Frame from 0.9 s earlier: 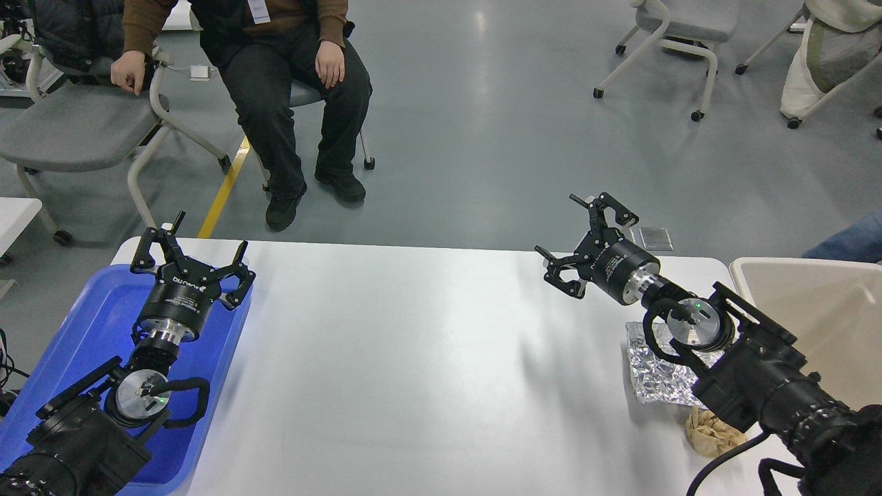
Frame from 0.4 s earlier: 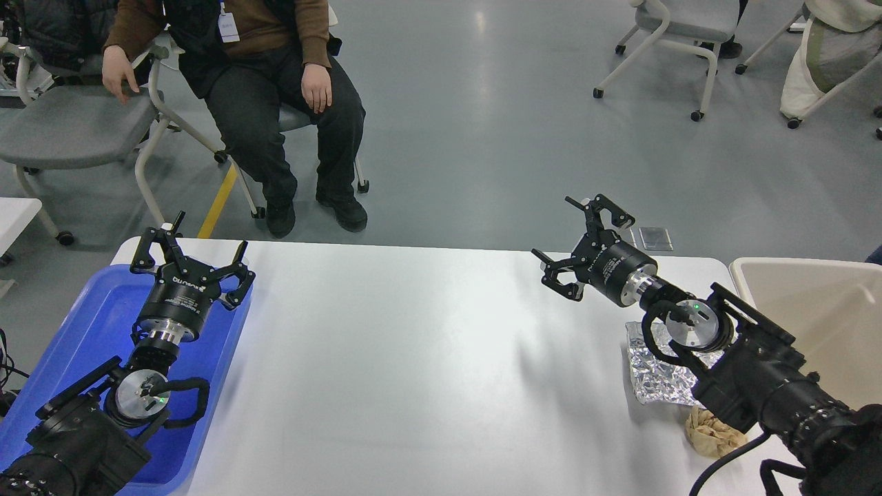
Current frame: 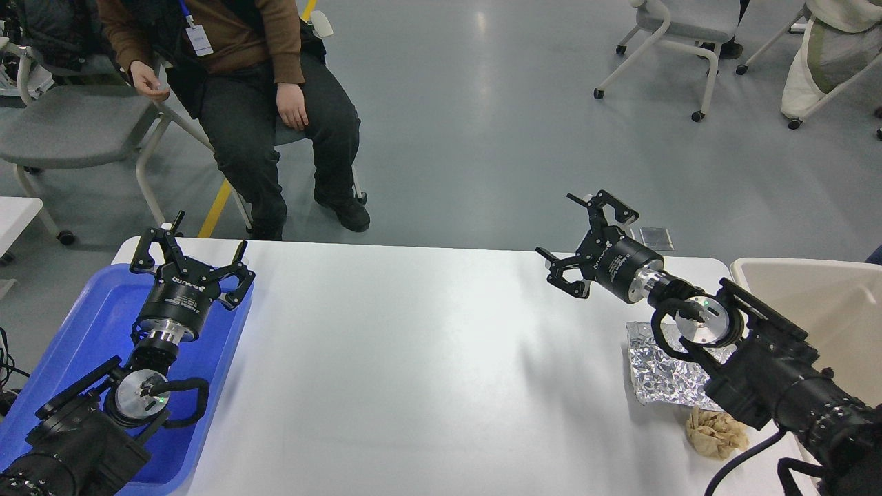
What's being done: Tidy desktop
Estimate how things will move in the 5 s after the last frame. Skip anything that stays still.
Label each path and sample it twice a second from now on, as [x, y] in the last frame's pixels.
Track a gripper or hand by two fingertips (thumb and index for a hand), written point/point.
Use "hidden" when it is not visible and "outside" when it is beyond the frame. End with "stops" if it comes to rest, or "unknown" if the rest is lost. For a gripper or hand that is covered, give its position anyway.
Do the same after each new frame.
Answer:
crinkled aluminum foil sheet: [688, 365] [688, 365] [688, 365] [688, 365] [688, 365] [688, 365] [688, 365] [685, 365] [678, 362] [691, 348] [767, 294]
human hand on the left: [160, 85]/[165, 95] [152, 78]/[160, 90] [153, 76]/[165, 89] [169, 98]/[169, 108] [247, 97]/[247, 110] [294, 90]/[297, 104] [284, 76]/[286, 90] [278, 72]/[282, 83] [282, 72]/[286, 83] [300, 66]/[303, 77] [307, 64]/[308, 75]
human hand on the right: [303, 118]/[299, 130] [287, 128]/[280, 139] [288, 125]/[283, 136] [292, 119]/[287, 130] [286, 104]/[289, 118] [281, 81]/[293, 98] [265, 63]/[270, 79] outside outside outside outside
robot's right gripper: [573, 197]/[543, 244] [636, 155]/[605, 211] [718, 194]/[724, 247] [747, 281]/[794, 301] [737, 324]/[791, 325] [709, 353]/[760, 351] [714, 351]/[759, 353] [714, 358]/[733, 359] [720, 363]/[720, 363] [731, 352]/[731, 352] [809, 312]/[809, 312]

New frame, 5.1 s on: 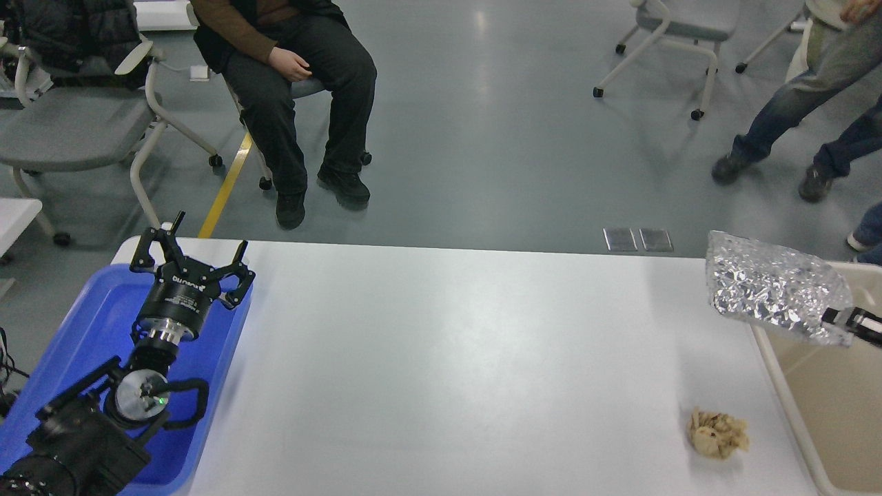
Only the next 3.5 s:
crinkled aluminum foil sheet: [777, 287] [849, 195] [879, 218] [876, 298] [858, 341] hidden hidden hidden
robot's right gripper: [820, 304]/[820, 304] outside outside outside outside outside outside [809, 159]/[752, 205]

